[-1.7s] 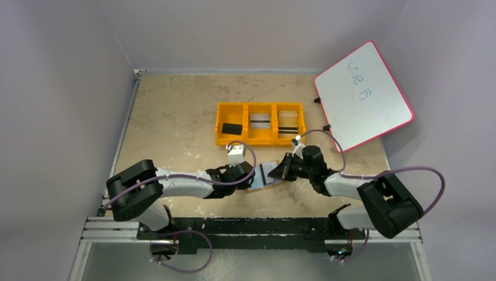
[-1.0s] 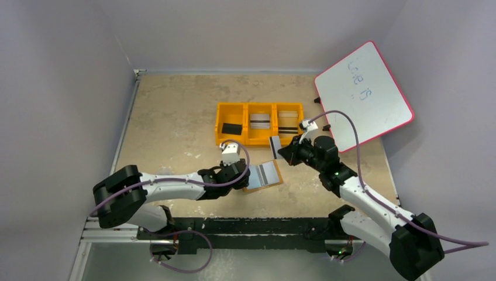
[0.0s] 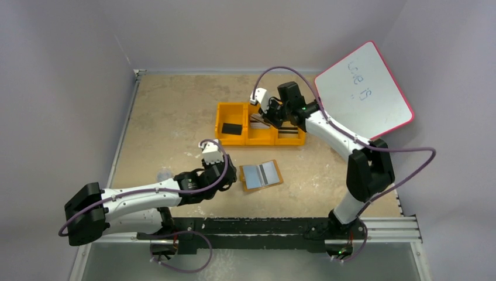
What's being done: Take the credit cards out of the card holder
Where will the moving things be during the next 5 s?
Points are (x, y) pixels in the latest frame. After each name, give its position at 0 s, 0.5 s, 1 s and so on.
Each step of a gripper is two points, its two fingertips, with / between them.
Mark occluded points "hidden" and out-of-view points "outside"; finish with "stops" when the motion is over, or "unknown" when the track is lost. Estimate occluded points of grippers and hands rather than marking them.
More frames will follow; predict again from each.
robot's left gripper: (226, 170)/(235, 169) (221, 168)/(230, 166) (218, 169)/(227, 167) (214, 168)/(223, 165) (214, 168)/(223, 165) (214, 168)/(222, 166) (214, 168)/(222, 166) (214, 169)/(222, 167) (217, 169)/(226, 166) (230, 165)/(239, 163) (250, 165)/(259, 163)
robot's right gripper: (266, 119)/(266, 119) (263, 115)/(263, 115) (265, 112)/(265, 112) (266, 111)/(266, 111) (265, 111)/(265, 111) (265, 110)/(265, 110) (265, 111)/(265, 109) (262, 113)/(266, 102) (267, 117)/(283, 102) (269, 159)/(281, 157) (272, 165)/(277, 165)

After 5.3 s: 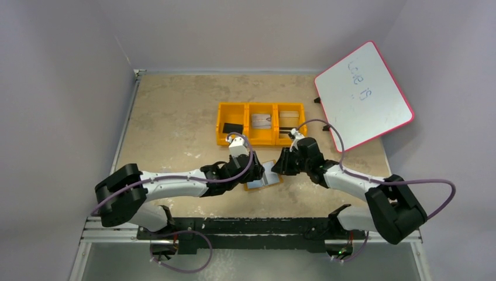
robot's left gripper: (254, 170)/(263, 168) (256, 175)/(264, 174) (256, 178)/(261, 177) (257, 176)/(259, 175) (257, 177)/(258, 177) (262, 176)/(262, 176) stops

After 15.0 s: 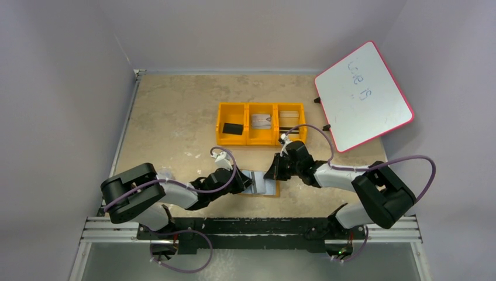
silver credit card with black stripe: (261, 182) (261, 182) (259, 183) (258, 183) (259, 182) (257, 182) (256, 182) (255, 182) (252, 181) (246, 178) (244, 170)
robot's left gripper: (252, 181)/(253, 181) (252, 181)/(252, 181) (250, 181)/(250, 181) (250, 182)/(250, 182) (250, 182)/(250, 182) (248, 181)/(248, 181) (248, 181)/(248, 181) (247, 180)/(247, 180) (243, 179)/(243, 179) (238, 175)/(238, 175) (239, 169)/(239, 169)
robot's right gripper: (265, 176)/(265, 176) (265, 176)/(265, 176) (265, 176)/(265, 176) (263, 175)/(263, 175) (258, 180)/(258, 180) (259, 178)/(259, 178) (259, 177)/(259, 177) (259, 177)/(259, 177) (260, 177)/(260, 177) (259, 173)/(262, 173) (254, 163)/(262, 163)

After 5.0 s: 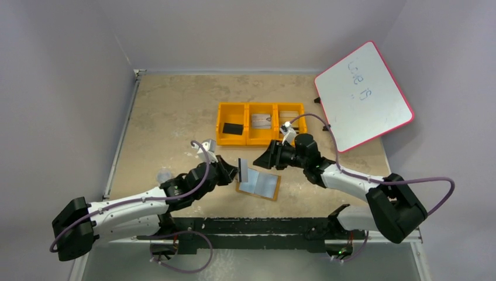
silver credit card with black stripe: (243, 170) (245, 162) (249, 158) (252, 154) (255, 148) (272, 124) (268, 118) hidden hidden hidden hidden
robot's left gripper: (239, 168)/(239, 168) (240, 161)/(240, 161) (245, 156)/(245, 156) (244, 156)/(244, 156) (235, 157)/(240, 155) (222, 161)/(233, 158) (213, 161)/(225, 158) (204, 161)/(215, 157) (198, 162)/(209, 158) stops
robot's right gripper: (254, 162)/(262, 162) (251, 161)/(256, 161) (251, 160)/(252, 160) (254, 158)/(254, 158) (258, 150)/(258, 150) (275, 124)/(275, 124) (270, 113)/(270, 113) (266, 116)/(266, 116) (265, 114)/(265, 114) stops

